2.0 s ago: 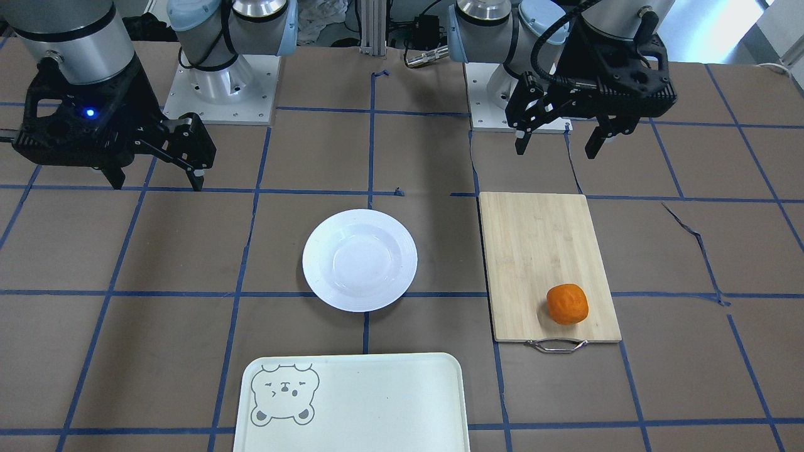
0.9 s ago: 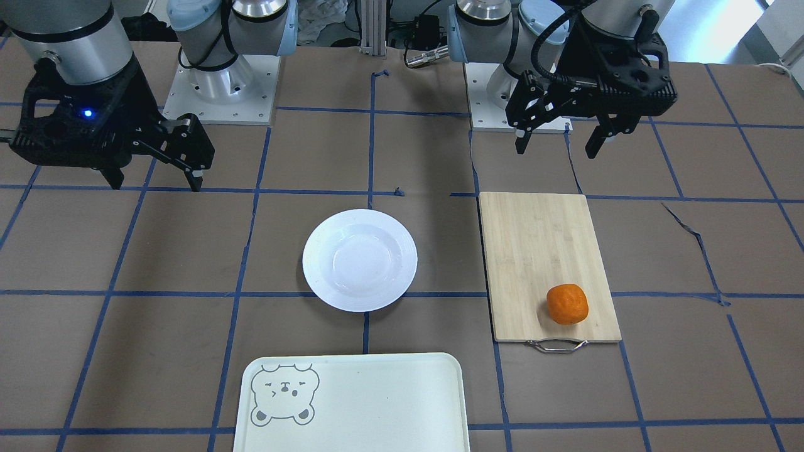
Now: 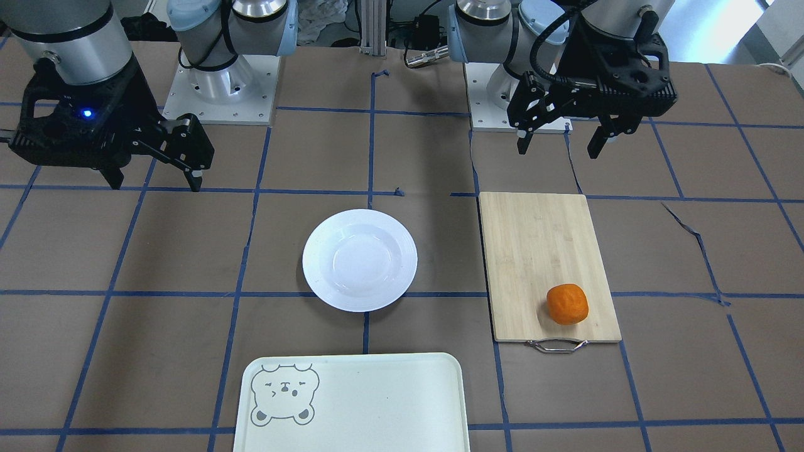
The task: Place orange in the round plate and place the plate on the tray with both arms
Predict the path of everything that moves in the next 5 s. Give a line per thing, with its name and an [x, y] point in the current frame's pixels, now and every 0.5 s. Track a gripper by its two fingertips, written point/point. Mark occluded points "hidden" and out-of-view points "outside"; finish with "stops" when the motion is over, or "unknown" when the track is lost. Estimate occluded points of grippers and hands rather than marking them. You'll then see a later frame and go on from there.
orange: [567, 304] [567, 304] [567, 304] [567, 304] [567, 304] [536, 298] [466, 281] [396, 265] [381, 262] stops
robot's left gripper: [588, 152]/[524, 150] [598, 171]/[535, 171] [598, 262]/[541, 265] [593, 295]/[544, 297] [588, 294]/[543, 295] [579, 299]/[542, 298] [499, 280]/[462, 278] [408, 253]/[372, 252] [396, 252]/[364, 249] [408, 256]/[364, 253] [497, 249]/[447, 254]

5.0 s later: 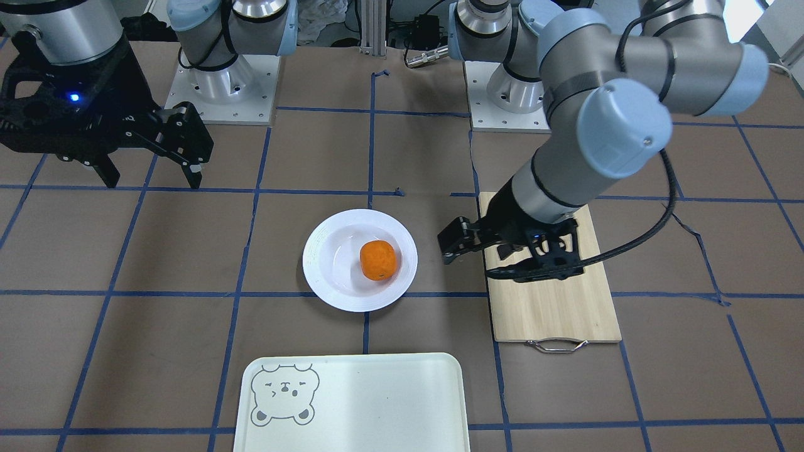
orange: [378, 260] [380, 260] [381, 260] [381, 260] [381, 260] [381, 260] [383, 261] [382, 265] [381, 270] [380, 275] [372, 332]
white round plate: [359, 260] [359, 260] [359, 260] [359, 260] [359, 260] [360, 260] [361, 259] [361, 262] [360, 266] [358, 271] [351, 317]
robot's left gripper: [497, 249]/[447, 254] [573, 195]/[510, 197] [601, 165]/[536, 170] [595, 160]/[530, 163] [599, 160]/[534, 163] stops
robot's right gripper: [201, 184]/[126, 183] [272, 224]/[216, 227] [305, 251]/[258, 256] [331, 255]/[292, 260] [334, 262]/[298, 264] [344, 263]/[311, 264] [345, 261]/[314, 261] [343, 260]/[316, 259] [337, 261]/[326, 260] [330, 263]/[325, 261] [320, 280]/[317, 279]

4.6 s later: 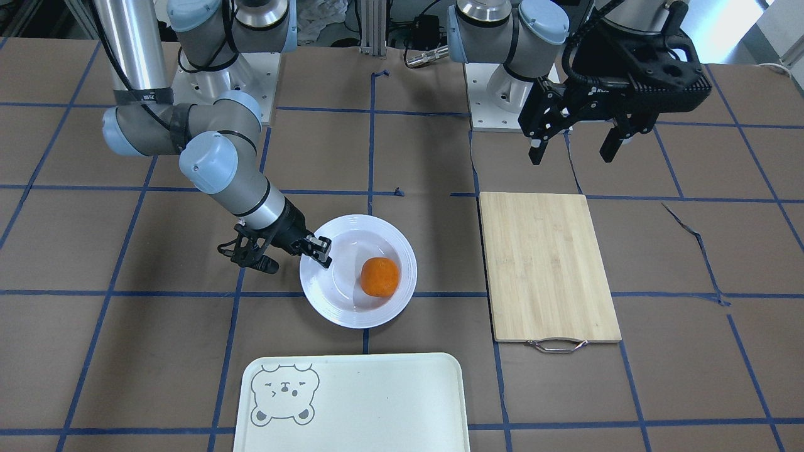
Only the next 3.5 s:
orange: [379, 276] [371, 341] [362, 406] [364, 428] [371, 434] [377, 440] stops
white round plate: [358, 271] [350, 325] [342, 379] [342, 403] [346, 416] [350, 429] stops
robot's right gripper: [329, 264]/[325, 263] [318, 285]/[315, 284] [304, 362]/[301, 361] [307, 409]/[305, 408] [311, 422]/[303, 419] [296, 430]/[264, 419] [236, 374]/[185, 361] [213, 255]/[150, 246]

